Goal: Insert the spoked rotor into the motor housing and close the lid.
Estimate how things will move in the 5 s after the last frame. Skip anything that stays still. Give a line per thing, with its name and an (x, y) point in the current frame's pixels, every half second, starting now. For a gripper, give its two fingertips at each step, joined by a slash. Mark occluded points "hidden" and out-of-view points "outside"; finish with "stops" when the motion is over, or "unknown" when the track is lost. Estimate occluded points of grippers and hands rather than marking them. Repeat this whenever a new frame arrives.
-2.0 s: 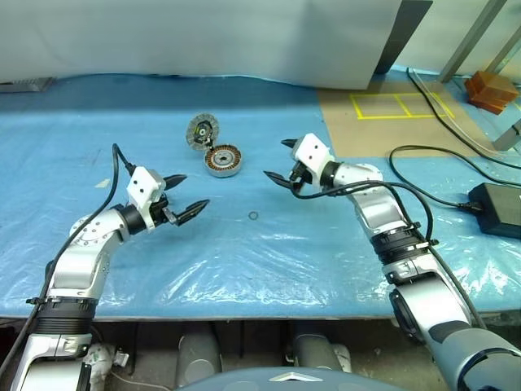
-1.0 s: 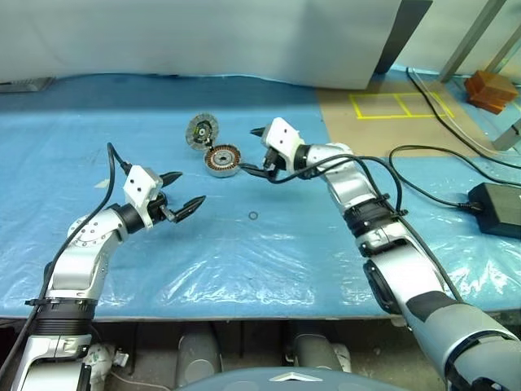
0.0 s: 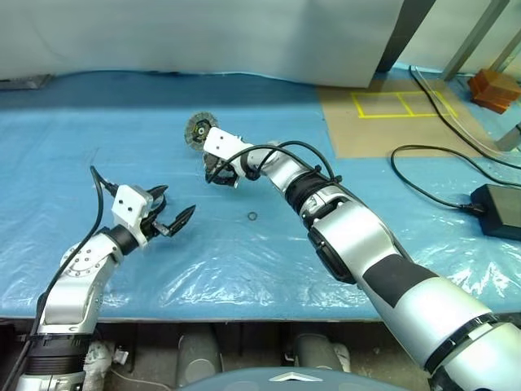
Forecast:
motor housing with copper coils: (223, 160) (223, 161) (225, 164) (225, 170) (225, 176) (222, 176) (221, 177) (222, 177) (223, 179) (220, 188) (209, 209)
round grey motor lid: (202, 132) (203, 132) (207, 134) (212, 138) (213, 143) (211, 142) (210, 143) (211, 143) (213, 144) (210, 152) (198, 170)
left gripper: (168, 187)/(196, 205) (169, 187)/(198, 206) (169, 187)/(199, 205) (169, 185)/(199, 204) (172, 185)/(200, 204) (171, 185)/(200, 204) (175, 185)/(203, 204) (177, 188)/(203, 210) (179, 191)/(204, 214) (179, 187)/(205, 209) (179, 188)/(205, 210)
right gripper: (213, 148)/(206, 176) (215, 157)/(207, 180) (218, 156)/(210, 176) (219, 162)/(209, 187) (218, 169)/(205, 207) (212, 169)/(199, 204) (218, 168)/(207, 198) (224, 170)/(216, 198) (222, 173)/(215, 196) (219, 181)/(214, 199) (206, 200)/(200, 222)

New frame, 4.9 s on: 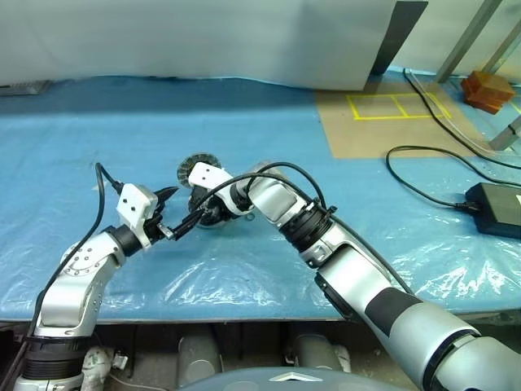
small dark ring washer: (253, 216) (253, 216) (252, 217) (251, 218) (251, 218) (252, 216) (232, 191) (208, 206) (206, 207) stops
left gripper: (179, 187)/(205, 209) (180, 189)/(205, 212) (184, 193)/(207, 217) (189, 198)/(209, 223) (187, 201)/(209, 225) (187, 197)/(211, 222) (188, 202)/(210, 226) (182, 210)/(205, 232) (183, 208)/(206, 229) stops
right gripper: (205, 200)/(200, 221) (208, 197)/(199, 226) (232, 198)/(222, 222) (257, 199)/(245, 218) (254, 203)/(244, 224) (251, 211)/(247, 220) (231, 187)/(228, 195) (208, 201)/(206, 210) (205, 202)/(203, 210) stops

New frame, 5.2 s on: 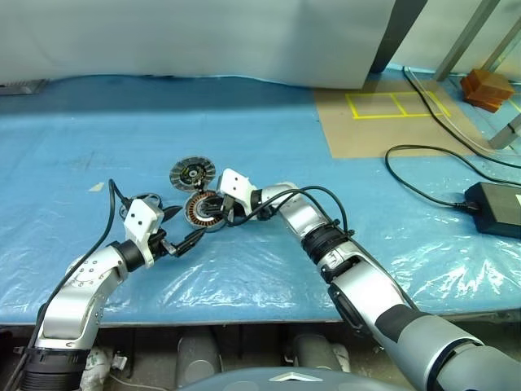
right gripper: (203, 203)/(200, 210) (205, 202)/(204, 209) (206, 201)/(203, 211) (206, 196)/(202, 210) (202, 196)/(201, 201) (207, 203)/(206, 208) (204, 204)/(203, 208) (199, 200)/(198, 205) (191, 193)/(191, 197) (191, 186)/(191, 190) (196, 203)/(195, 207)

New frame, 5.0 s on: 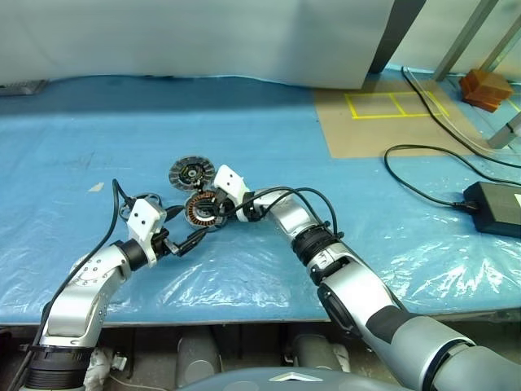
left gripper: (185, 207)/(208, 227) (186, 205)/(210, 226) (186, 204)/(210, 225) (186, 203)/(210, 225) (186, 203)/(210, 224) (186, 202)/(209, 224) (175, 195)/(199, 217) (132, 167)/(156, 189) (143, 176)/(156, 200) (145, 189)/(152, 216) (149, 192)/(157, 220)
right gripper: (196, 203)/(195, 207) (196, 198)/(196, 202) (195, 196)/(194, 200) (196, 194)/(195, 198) (200, 204)/(199, 209) (200, 197)/(199, 201) (197, 183)/(197, 187) (223, 184)/(223, 188) (233, 185)/(233, 189) (239, 187)/(239, 191) (239, 188)/(239, 191)

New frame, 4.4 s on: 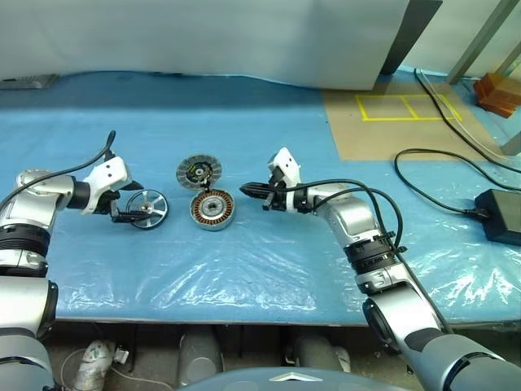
round grey motor lid: (199, 172) (199, 172) (199, 172) (199, 172) (199, 172) (199, 172) (196, 174) (200, 172) (202, 171) (202, 171) (210, 173)
spoked rotor: (147, 209) (149, 212) (151, 215) (161, 214) (186, 216) (208, 202) (207, 207) (212, 208) (212, 207) (212, 207) (219, 208)
left gripper: (144, 188)/(151, 215) (148, 191)/(156, 219) (152, 195)/(161, 223) (158, 194)/(169, 218) (182, 194)/(192, 220) (204, 186)/(217, 204) (201, 190)/(212, 210) (207, 179)/(217, 203) (173, 182)/(193, 203) (160, 143)/(183, 157) (192, 135)/(213, 149)
right gripper: (239, 187)/(239, 191) (239, 188)/(239, 191) (239, 188)/(239, 191) (240, 189)/(240, 192) (255, 187)/(255, 190) (258, 190)/(258, 193) (260, 191)/(260, 194) (259, 194)/(259, 197) (225, 194)/(225, 198) (205, 199)/(205, 202) (207, 202)/(207, 205)

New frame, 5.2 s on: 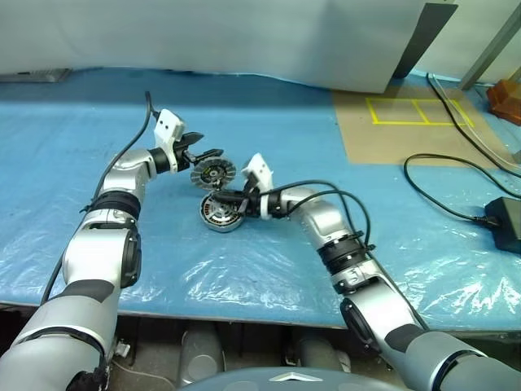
round grey motor lid: (212, 173) (217, 192) (220, 207) (219, 208) (213, 209) (212, 209) (211, 209) (211, 210) (213, 212) (217, 214) (218, 213)
left gripper: (204, 135)/(224, 151) (218, 158)/(231, 180) (233, 175)/(241, 202) (235, 172)/(248, 198) (183, 180)/(202, 203) (164, 198)/(186, 216) (163, 207)/(184, 228) (167, 208)/(188, 230) (171, 207)/(192, 228) (175, 207)/(196, 229) (190, 201)/(211, 223)
right gripper: (212, 194)/(212, 197) (234, 186)/(234, 189) (251, 181)/(251, 185) (245, 188)/(243, 195) (231, 182)/(223, 203) (220, 187)/(209, 218) (208, 191)/(200, 220) (209, 193)/(203, 219) (211, 194)/(206, 220) (214, 197)/(210, 223) (216, 197)/(212, 224)

